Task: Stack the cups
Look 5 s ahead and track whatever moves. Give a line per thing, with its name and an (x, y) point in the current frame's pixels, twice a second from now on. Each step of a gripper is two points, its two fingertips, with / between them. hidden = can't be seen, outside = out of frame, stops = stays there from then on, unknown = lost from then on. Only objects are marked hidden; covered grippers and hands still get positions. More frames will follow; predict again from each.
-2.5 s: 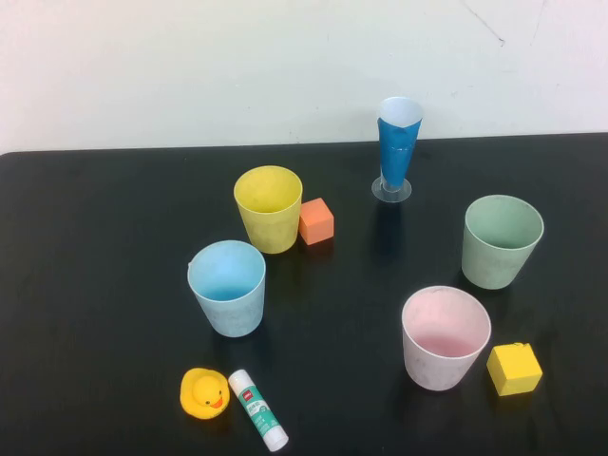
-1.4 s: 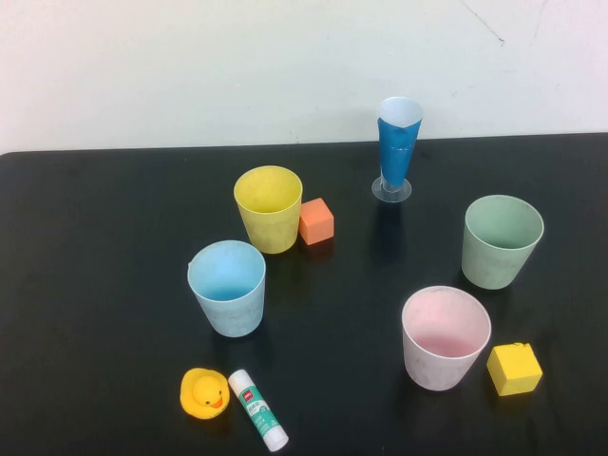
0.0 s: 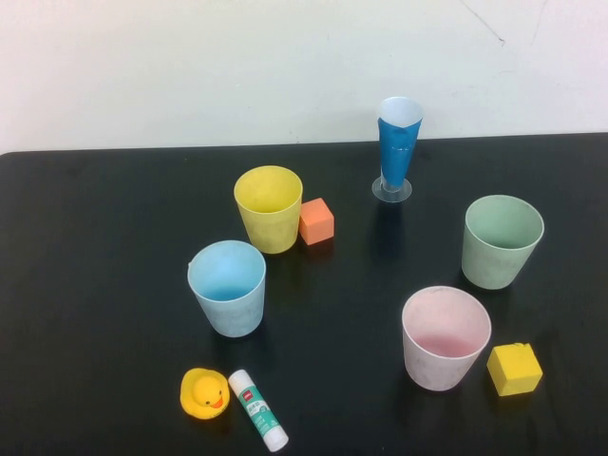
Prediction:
light blue cup: (227, 288) (227, 288) (226, 288) (224, 289) (234, 236) (250, 138) (267, 198) stops
pink cup: (445, 337) (445, 337) (445, 337) (445, 337) (445, 337) (445, 337) (445, 337) (445, 337) (445, 337) (423, 289) (454, 246)
robot's left gripper: outside (64, 277)/(65, 277) (177, 211)/(220, 231) (196, 257)/(222, 275) (224, 194)/(225, 194) (234, 123)/(236, 123) (226, 122)/(251, 131) (147, 3)/(147, 3) (117, 149)/(117, 150) (123, 173)/(123, 174) (154, 176)/(154, 177)
robot's right gripper: outside outside outside outside outside outside outside (511, 297)/(511, 297) (431, 374)/(430, 333) (408, 342)/(408, 338) (482, 180)/(484, 176)

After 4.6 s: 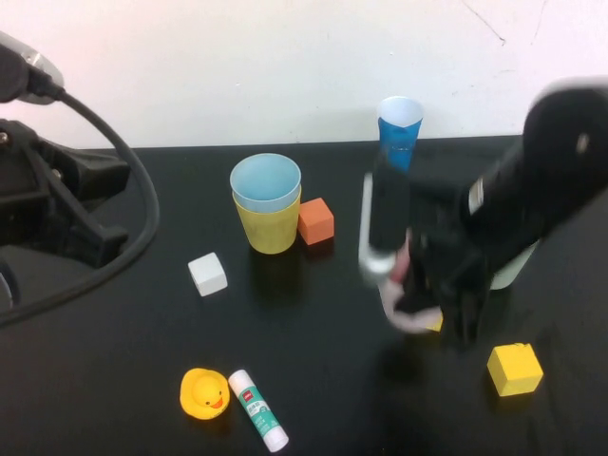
pink cup: (419, 279) (463, 237) (506, 196) (499, 230) (467, 209) (334, 116) (287, 137) (280, 154) (274, 171) (269, 180) (267, 180)
green cup: (502, 241) (502, 241) (502, 241) (497, 242) (463, 221) (326, 132) (282, 149) (277, 165) (273, 182) (269, 192) (268, 191)
robot's left gripper: (123, 173)/(123, 174) (172, 180)/(173, 180) (198, 188)/(199, 189) (198, 182)/(198, 183) (197, 181)/(198, 181) (137, 185)/(138, 185) (123, 197)/(124, 198) (123, 196)/(124, 196) (109, 164)/(109, 164) outside outside
robot's right gripper: (400, 312)/(401, 307) (498, 172)/(500, 168) (484, 210)/(486, 207) (475, 243)/(488, 220) (466, 265)/(469, 260) (283, 119)/(284, 114) (271, 170)/(272, 166) (262, 183)/(263, 178) (252, 159)/(262, 130) outside outside

